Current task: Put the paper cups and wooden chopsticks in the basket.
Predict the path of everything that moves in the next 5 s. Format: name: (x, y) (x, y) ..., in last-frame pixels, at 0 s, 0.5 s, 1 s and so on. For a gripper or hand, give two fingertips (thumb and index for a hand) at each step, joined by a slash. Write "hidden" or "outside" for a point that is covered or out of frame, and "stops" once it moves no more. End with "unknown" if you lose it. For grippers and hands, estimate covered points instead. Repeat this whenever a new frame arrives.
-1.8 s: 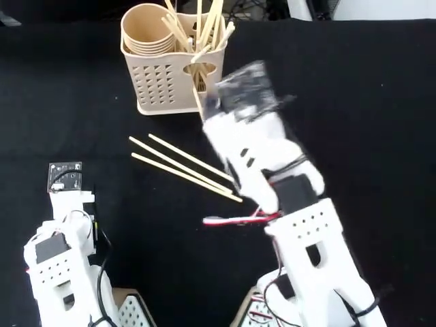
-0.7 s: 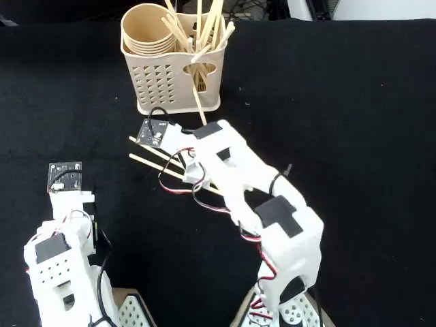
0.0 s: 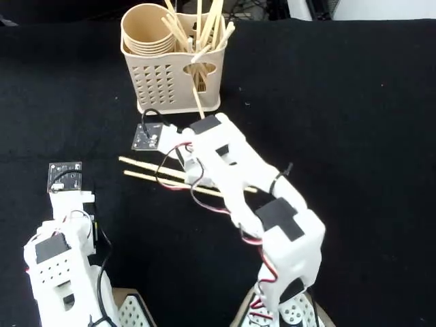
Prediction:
wooden chopstick: (196, 176) (198, 178) (198, 178) (198, 178) (200, 183) (204, 187) (204, 185) (203, 168) (200, 126) (210, 78) (238, 20)
wooden chopstick: (176, 174) (176, 174) (177, 174) (177, 175) (177, 180) (180, 185) (179, 186) (180, 167) (179, 120) (193, 68) (230, 10)
wooden chopstick: (183, 186) (183, 186) (184, 185) (187, 180) (189, 182) (192, 186) stops
right gripper: (185, 181)/(193, 170) (184, 179)/(189, 172) (176, 188)/(186, 170) (177, 180)/(182, 170) (181, 184)/(186, 173) (183, 189)/(189, 177) (183, 189)/(187, 181) (185, 170)/(189, 164) (187, 127)/(192, 121) (201, 72)/(206, 68) (232, 1)/(238, 0)

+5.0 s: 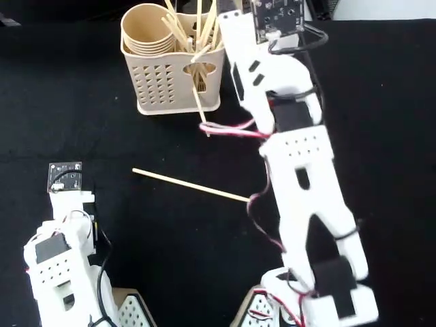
wooden chopstick: (238, 20) (227, 20) (226, 26) (223, 26) (226, 24) (230, 23) (233, 20) (241, 17) (261, 14) (253, 42) (218, 114)
wooden chopstick: (230, 10) (219, 17) (219, 24) (217, 28) (216, 36) (214, 44) (214, 49) (214, 49) stops
right gripper: (232, 1)/(238, 0) (221, 1)/(228, 0) (219, 6)/(228, 6) (217, 7)/(225, 6) (219, 6)/(229, 4) (224, 4)/(235, 2) (227, 1)/(240, 0) (232, 0)/(247, 0) (255, 7)/(264, 7) (247, 41)/(257, 39) (219, 120)/(226, 115)
human hand: outside outside outside outside outside (245, 324)/(266, 310) (236, 323)/(262, 303) (235, 324)/(259, 300) outside outside outside

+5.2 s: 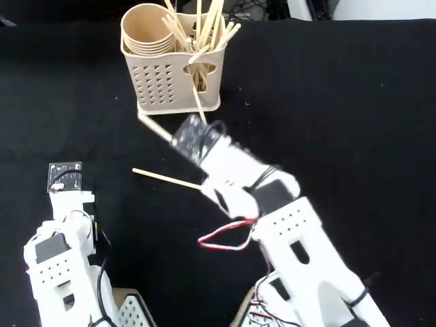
wooden chopstick: (198, 155) (198, 183) (204, 181) (204, 182) (202, 172) (213, 121) (232, 62) (241, 39) (250, 15) (248, 8) (239, 12)
wooden chopstick: (192, 185) (192, 185) (192, 185) (191, 183) (192, 169) (202, 116) (222, 52) (233, 32) (244, 11) (243, 6) (234, 9)
right gripper: (202, 163)/(208, 157) (204, 189)/(208, 183) (198, 190)/(207, 177) (197, 187)/(205, 177) (199, 175)/(203, 168) (211, 128)/(217, 122) (230, 70)/(238, 65) (236, 41)/(244, 38) (242, 12)/(250, 11) (240, 0)/(249, 0) (234, 0)/(243, 0)

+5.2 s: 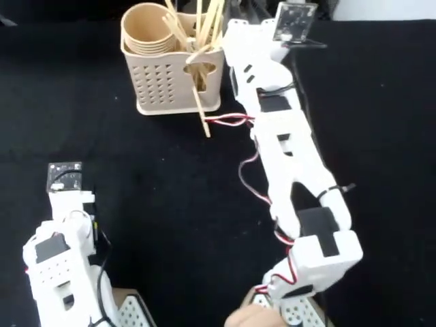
wooden chopstick: (236, 14) (232, 15) (232, 15) (230, 17) (224, 30) (219, 42) stops
wooden chopstick: (231, 11) (227, 12) (228, 12) (226, 16) (218, 29) (212, 40) (215, 37) stops
left gripper: (83, 199)/(90, 199) (83, 199)/(90, 199) (83, 199)/(90, 199) (83, 199)/(90, 199) (83, 199)/(90, 199) (83, 199)/(90, 199) (83, 199)/(90, 199) (81, 197)/(88, 197) (73, 190)/(80, 190) (76, 191)/(82, 191) (98, 206)/(105, 206)
right gripper: (232, 0)/(240, 0) (228, 0)/(236, 0) (228, 0)/(237, 0) (224, 10)/(234, 8) (222, 11)/(243, 7) (221, 12)/(250, 5) (238, 4)/(271, 1) (277, 3)/(292, 2) (282, 79)/(291, 78) (275, 153)/(283, 151) (263, 196)/(271, 193)

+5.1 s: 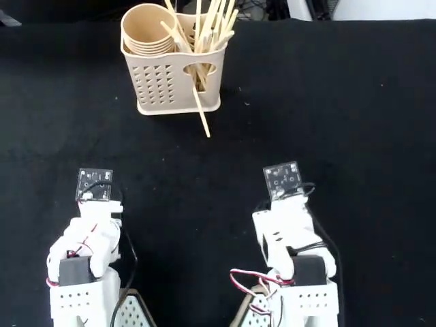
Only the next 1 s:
right gripper: (261, 204)/(268, 202) (260, 215)/(268, 212) (260, 215)/(268, 212)

